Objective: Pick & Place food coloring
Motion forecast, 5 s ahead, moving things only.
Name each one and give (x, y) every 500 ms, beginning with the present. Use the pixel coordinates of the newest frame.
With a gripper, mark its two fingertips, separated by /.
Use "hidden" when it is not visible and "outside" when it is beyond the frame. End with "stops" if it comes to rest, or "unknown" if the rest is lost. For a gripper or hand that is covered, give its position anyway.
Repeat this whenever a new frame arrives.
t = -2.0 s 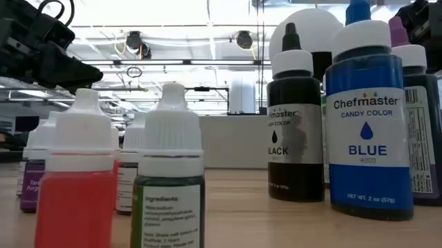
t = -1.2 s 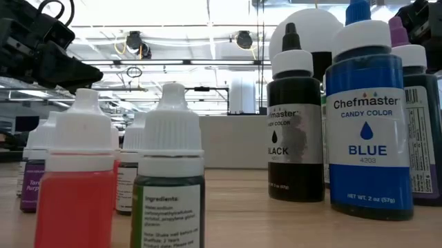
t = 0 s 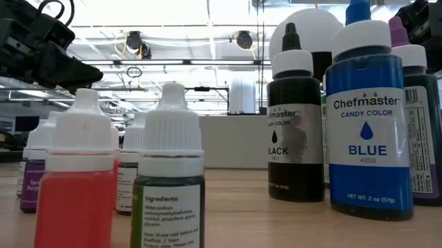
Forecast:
robot's left gripper: (102, 78)/(98, 75) (102, 78)/(98, 75) (102, 78)/(98, 75) (107, 80)/(103, 79) (113, 52)/(110, 49) (113, 41)/(110, 37) (116, 53)/(114, 50) (116, 50)/(114, 47) (117, 53)/(115, 51) (117, 49)/(114, 46) (116, 46)/(114, 44)
robot's right gripper: (352, 63)/(352, 63) (352, 63)/(352, 63) (352, 64)/(352, 64) (352, 63)/(352, 63) (352, 63)/(352, 63) (352, 63)/(352, 63) (352, 63)/(352, 63) (359, 28)/(359, 28) outside outside outside

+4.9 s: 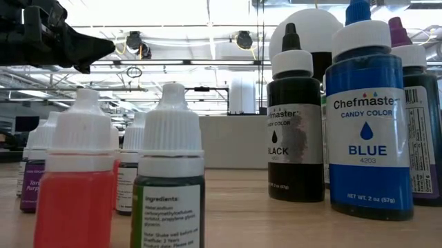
purple food coloring bottle: (409, 121) (409, 121) (409, 121) (409, 121) (409, 121) (403, 121) (418, 117) (435, 75) (417, 15) (311, 1) (243, 15)
robot's left gripper: (116, 46)/(114, 44) (116, 46)/(114, 44) (117, 48)/(116, 46) (118, 49)/(116, 47) (118, 49)/(116, 48) (118, 49)/(116, 48) (118, 49)/(116, 48) (118, 50)/(116, 48) (118, 52)/(116, 51) (118, 56)/(116, 54) (118, 63)/(116, 61)
robot's right gripper: outside outside/(385, 37) outside/(384, 46) (429, 43)/(369, 73) (412, 46)/(362, 74) (400, 55)/(369, 71) (416, 49)/(388, 62) outside/(414, 18) outside outside outside

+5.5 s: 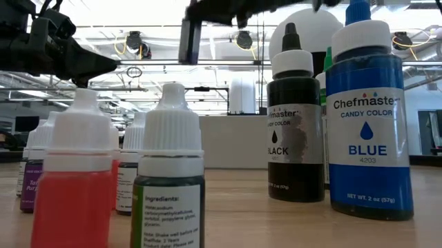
purple food coloring bottle: (191, 32) (188, 83) (198, 99) (197, 108) (196, 118) (195, 125) (195, 131) (195, 135) stops
robot's right gripper: (188, 12)/(192, 16) (184, 63)/(188, 65) (194, 79)/(198, 80) (192, 91)/(197, 92) (190, 101)/(195, 101) (193, 106)/(198, 106) (191, 114)/(196, 114) (190, 119)/(196, 119) (187, 116)/(196, 117) (186, 98)/(197, 100) (217, 32)/(222, 38)

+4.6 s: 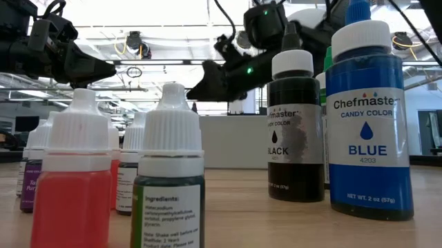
robot's left gripper: (117, 71)/(116, 69) (117, 72)/(116, 70) (117, 72)/(116, 70) (119, 75)/(118, 73) (120, 71)/(120, 69) (120, 71)/(120, 70) (120, 73)/(119, 71) (119, 77)/(119, 76) (120, 72)/(120, 70) (120, 72)/(120, 71) (126, 36)/(123, 32)
robot's right gripper: (188, 92)/(199, 94) (229, 19)/(232, 24) (294, 25)/(294, 26) (313, 55)/(313, 55) (330, 55)/(330, 55) (341, 44)/(341, 44) (359, 37)/(359, 37) (372, 30)/(372, 30) (372, 37)/(372, 37) (370, 47)/(370, 47) (368, 27)/(368, 27)

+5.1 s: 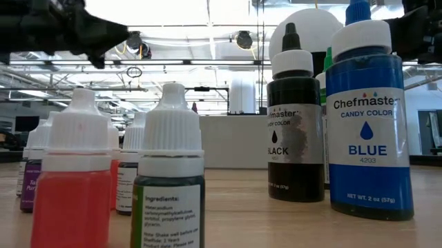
robot's left gripper: (134, 34)/(131, 30) (200, 18)/(199, 13) outside outside outside outside (298, 14)/outside (292, 41)/(309, 8) (297, 25)/outside (281, 55)/(298, 11) (286, 99)/(307, 72)
robot's right gripper: (368, 25)/(368, 25) (368, 21)/(368, 21) (364, 17)/(364, 17) (364, 15)/(364, 15) (363, 25)/(363, 25) stops

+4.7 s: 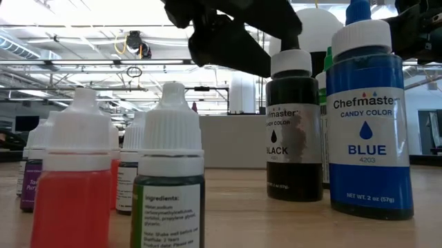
black food coloring bottle: (293, 122) (293, 122) (292, 122) (292, 122) (250, 62) (201, 1) (170, 5) (155, 24) (141, 44) (130, 54) (124, 50)
robot's left gripper: (278, 70)/(296, 33) (294, 91)/(317, 60) (295, 87)/(316, 56) (296, 87)/(305, 75) (271, 47)/(273, 36) outside outside outside (136, 18)/(128, 11) (126, 28)/(118, 23) (111, 30)/(103, 29)
robot's right gripper: (362, 26)/(362, 26) (361, 29)/(361, 29) (361, 28)/(361, 28) (361, 28)/(361, 28) (361, 30)/(361, 30) (360, 31)/(360, 31) (361, 33)/(361, 33) (360, 38)/(360, 38) (359, 35)/(359, 35) (360, 16)/(360, 16) (362, 1)/(362, 1)

